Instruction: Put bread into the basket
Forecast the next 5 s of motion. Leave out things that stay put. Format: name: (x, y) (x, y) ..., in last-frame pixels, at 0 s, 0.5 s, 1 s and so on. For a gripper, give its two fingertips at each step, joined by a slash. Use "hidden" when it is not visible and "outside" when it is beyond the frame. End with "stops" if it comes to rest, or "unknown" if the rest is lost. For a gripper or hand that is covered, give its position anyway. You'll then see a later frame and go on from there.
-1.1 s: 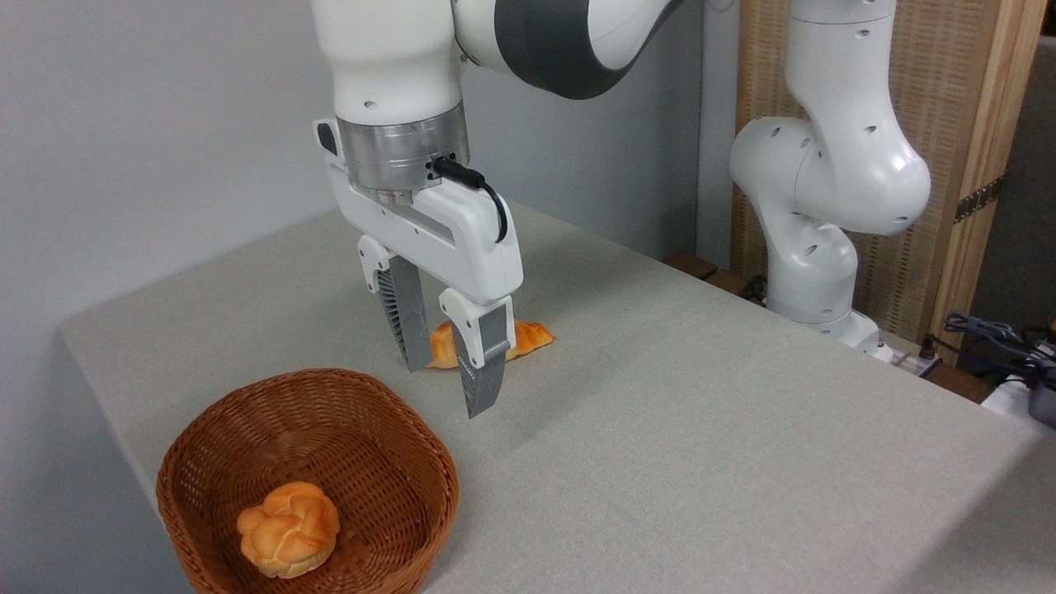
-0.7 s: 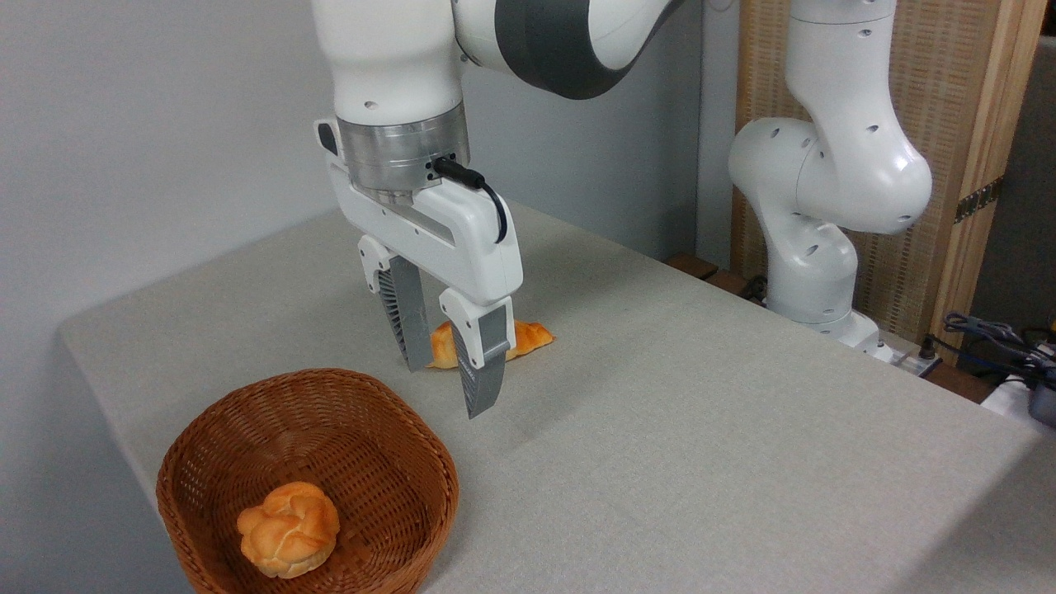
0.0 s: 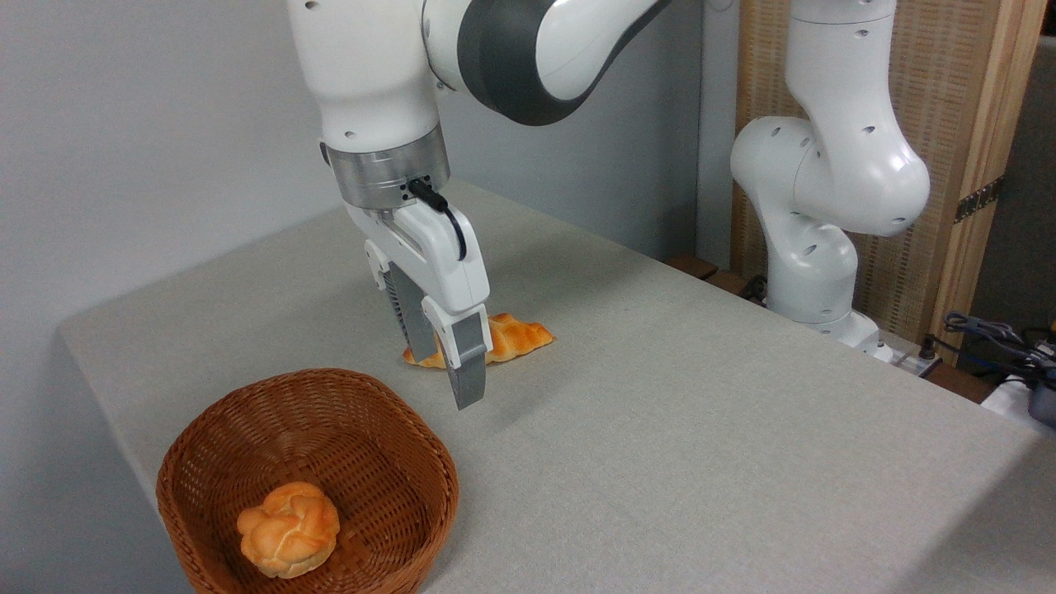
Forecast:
long golden croissant: (478, 343) (478, 343) (478, 343) (478, 343) (477, 342) (477, 341) (472, 341) (441, 342) (383, 383) (325, 424) (316, 443)
robot gripper: (470, 404)/(426, 358) (492, 375)/(472, 327) (498, 346)/(495, 299) (507, 360)/(503, 312) (497, 363)/(497, 318) (496, 361)/(496, 320) (490, 344)/(490, 324) (460, 339)/(462, 321) (410, 378)/(410, 358) (360, 416)/(358, 395) (352, 431)/(340, 400)

